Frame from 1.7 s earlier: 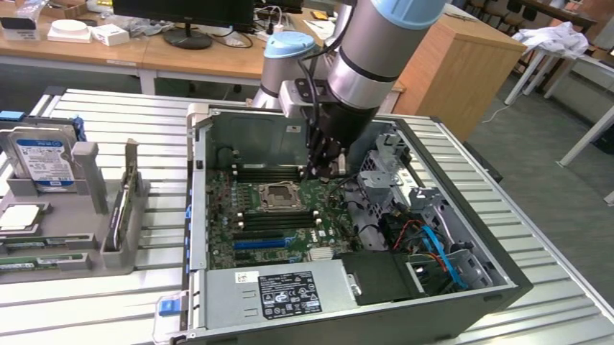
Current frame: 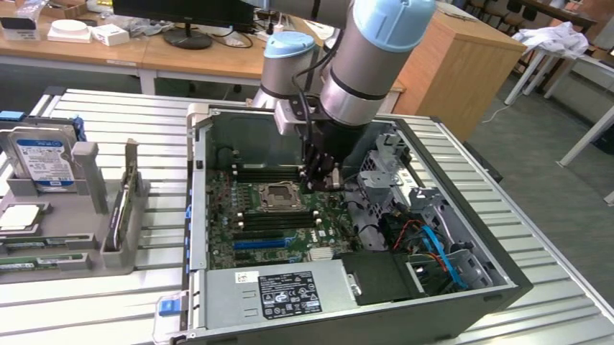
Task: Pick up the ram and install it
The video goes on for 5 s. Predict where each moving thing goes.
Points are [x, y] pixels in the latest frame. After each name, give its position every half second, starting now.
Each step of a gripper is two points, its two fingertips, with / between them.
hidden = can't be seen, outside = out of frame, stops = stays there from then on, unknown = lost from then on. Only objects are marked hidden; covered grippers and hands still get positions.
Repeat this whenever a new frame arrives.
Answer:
gripper: [306, 191]/[306, 191] [305, 194]/[305, 194] [303, 196]/[303, 197] [302, 199]/[302, 199] [301, 202]/[301, 202] [299, 205]/[299, 205] [298, 208]/[298, 208] [296, 212]/[296, 212] [296, 213]/[296, 213] [296, 213]/[296, 213] [297, 208]/[297, 208]

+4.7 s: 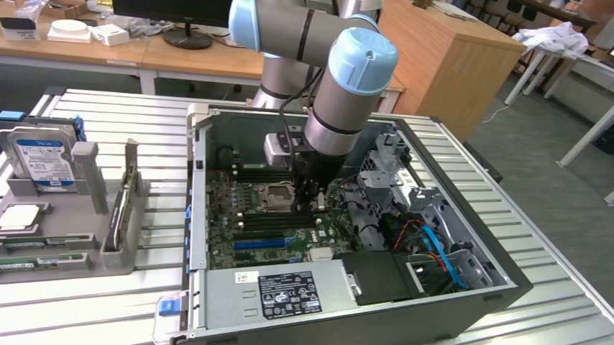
gripper: [296, 212]/[296, 212] [298, 204]/[298, 204] [301, 196]/[301, 196] [303, 187]/[303, 187] [306, 177]/[306, 177] [309, 167]/[309, 167] [313, 156]/[313, 156] [316, 145]/[316, 145] [320, 132]/[320, 133] [323, 120]/[323, 120] [324, 119]/[324, 119]

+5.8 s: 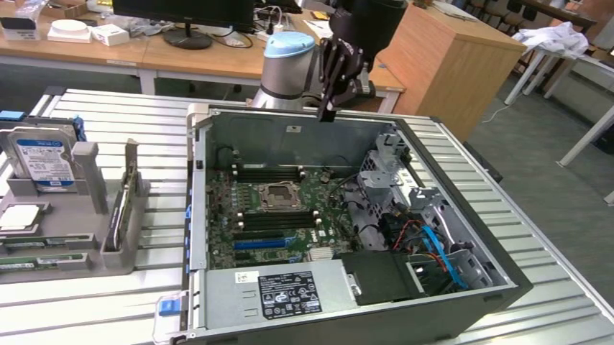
gripper: [324, 119]/[324, 119] [323, 123]/[323, 123] [322, 129]/[322, 129] [320, 134]/[320, 134] [319, 139]/[319, 140] [318, 144]/[318, 144] [316, 149]/[316, 149] [315, 154]/[315, 154] [314, 158]/[314, 158] [313, 163]/[313, 163] [312, 168]/[312, 168]

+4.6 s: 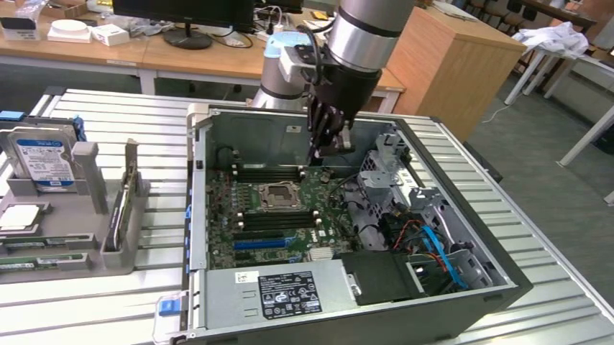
gripper: [313, 164]/[313, 164] [311, 168]/[311, 169] [310, 173]/[310, 173] [309, 178]/[309, 178] [308, 182]/[308, 182] [307, 186]/[307, 187] [306, 191]/[306, 191] [305, 195]/[305, 195] [304, 199]/[304, 199] [303, 202]/[303, 202] [302, 206]/[302, 206]

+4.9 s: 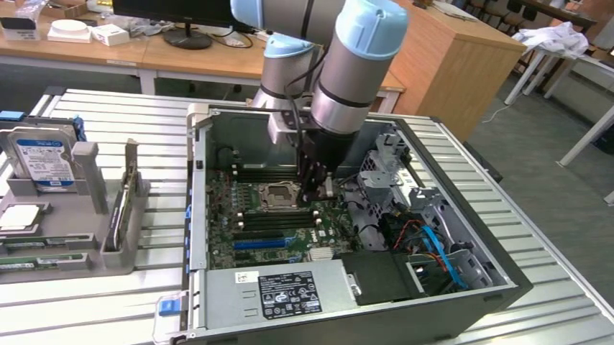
gripper: [302, 205]/[302, 205] [301, 209]/[301, 209] [300, 212]/[300, 212] [299, 215]/[299, 216] [298, 218]/[298, 218] [298, 218]/[298, 219] [298, 217]/[298, 217] [301, 210]/[301, 210] [304, 201]/[304, 201] [306, 193]/[306, 193] [309, 186]/[309, 186]

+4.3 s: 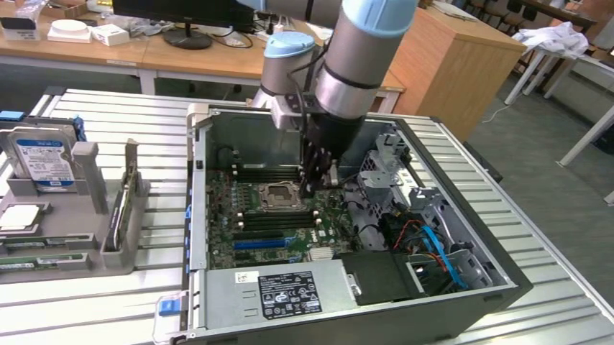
gripper: [305, 196]/[305, 196] [308, 189]/[308, 189] [310, 181]/[310, 181] [313, 172]/[313, 173] [316, 163]/[316, 164] [319, 153]/[319, 153] [322, 143]/[322, 143] [324, 134]/[324, 134] [324, 134]/[324, 134] [324, 137]/[324, 137] [322, 142]/[322, 142]

